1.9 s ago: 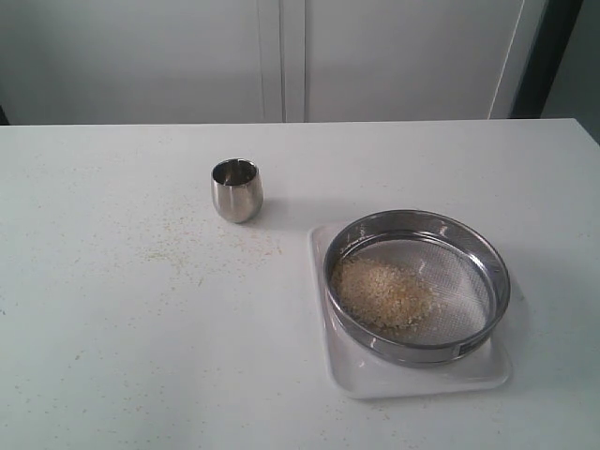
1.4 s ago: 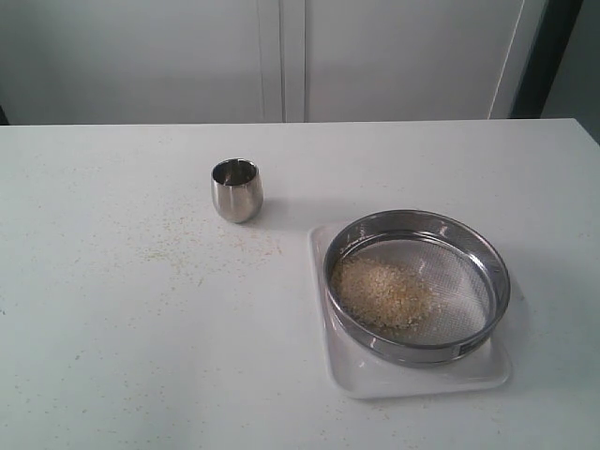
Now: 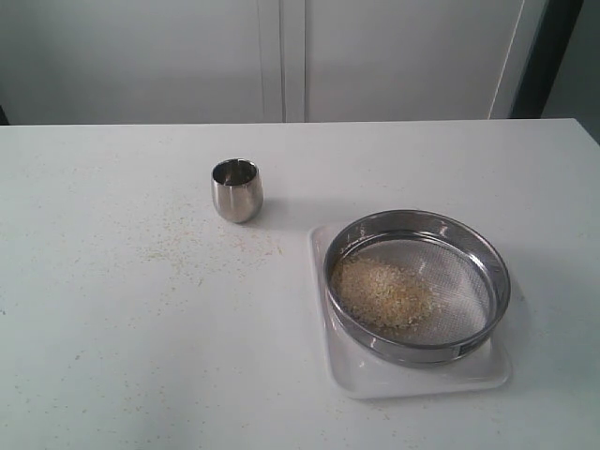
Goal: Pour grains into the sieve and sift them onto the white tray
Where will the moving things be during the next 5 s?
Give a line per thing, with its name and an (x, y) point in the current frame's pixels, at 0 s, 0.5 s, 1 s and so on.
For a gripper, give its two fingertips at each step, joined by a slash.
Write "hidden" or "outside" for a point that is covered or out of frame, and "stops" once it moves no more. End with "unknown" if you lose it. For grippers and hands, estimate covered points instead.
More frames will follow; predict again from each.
robot's right gripper: outside (586, 163)/(586, 163) (541, 188)/(541, 188) (513, 230)/(513, 230) (485, 260)/(511, 259) (474, 276)/(499, 276) (472, 277)/(497, 277) (471, 282)/(494, 282) (477, 282)/(484, 282) (476, 282)/(483, 282) (484, 270)/(492, 270)

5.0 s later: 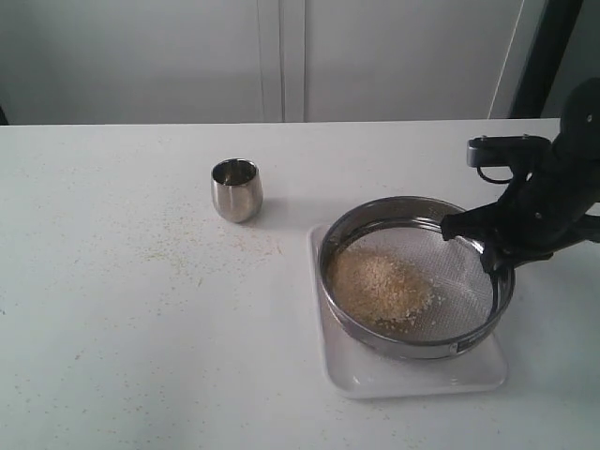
round metal sieve: (415, 278) (413, 283) (414, 271) (415, 258) (427, 276) (424, 286) (418, 285) (403, 249) (398, 247) (404, 249) (408, 253)
robot's right gripper: (484, 270)/(492, 270) (481, 287)/(488, 288) (474, 262)/(478, 263) (481, 279)/(485, 280) (496, 279)/(500, 279) (486, 292)/(490, 292) (481, 267)/(485, 268) (463, 274)/(466, 274) (469, 295)/(473, 295) (497, 287)/(501, 287) (504, 298)/(508, 299)

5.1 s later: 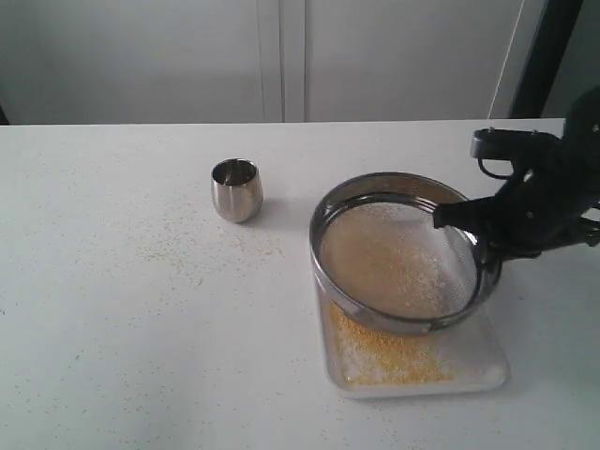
round metal sieve: (406, 254) (408, 254) (406, 252) (410, 275) (396, 255) (415, 276) (430, 248) (410, 240) (407, 268) (414, 280) (417, 246)
robot's right gripper: (475, 265)/(479, 266) (483, 277)/(487, 277) (494, 264)/(498, 264) (496, 272)/(500, 272) (462, 251)/(465, 251) (478, 261)/(482, 261) (506, 257)/(510, 257) (490, 250)/(494, 250) (468, 233)/(472, 233) (464, 274)/(468, 274) (496, 275)/(500, 276)

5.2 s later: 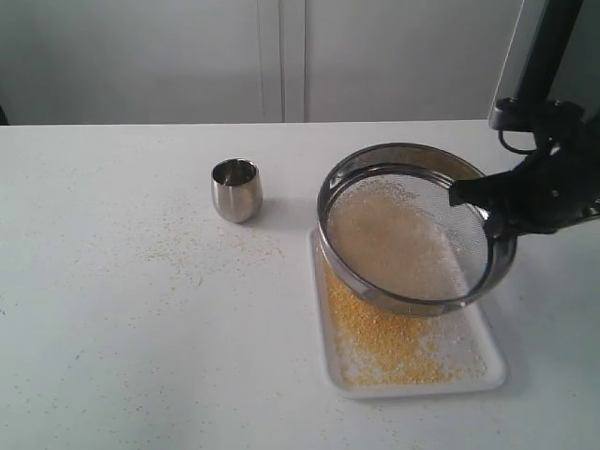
round metal sieve: (417, 230) (415, 298) (404, 226) (410, 244) (411, 253) (408, 250) (384, 249) (338, 257) (291, 245) (227, 275) (202, 311)
robot's right gripper: (483, 235)/(487, 235) (484, 294)/(488, 294) (470, 233)/(473, 234) (479, 247)/(483, 247) (480, 250)/(483, 250) (478, 253)/(482, 253) (451, 240)/(455, 240) (406, 247)/(410, 246) (367, 225)/(371, 225) (298, 255)/(301, 254) (279, 283)/(282, 282)

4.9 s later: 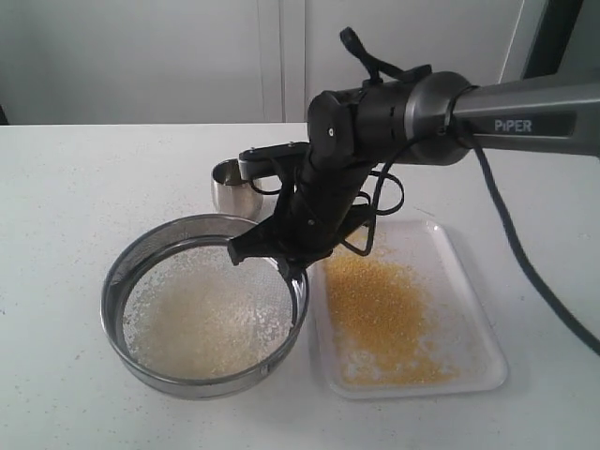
round metal sieve: (204, 307) (193, 327) (194, 329) stops
robot's right gripper: (280, 276)/(283, 275) (268, 293)/(272, 292) (266, 290)/(269, 289) (265, 296)/(273, 294) (256, 298)/(280, 291) (245, 264)/(270, 258) (249, 243)/(259, 241) (273, 245)/(273, 245) (339, 226)/(339, 226) (420, 223)/(420, 223) (481, 201)/(481, 201)

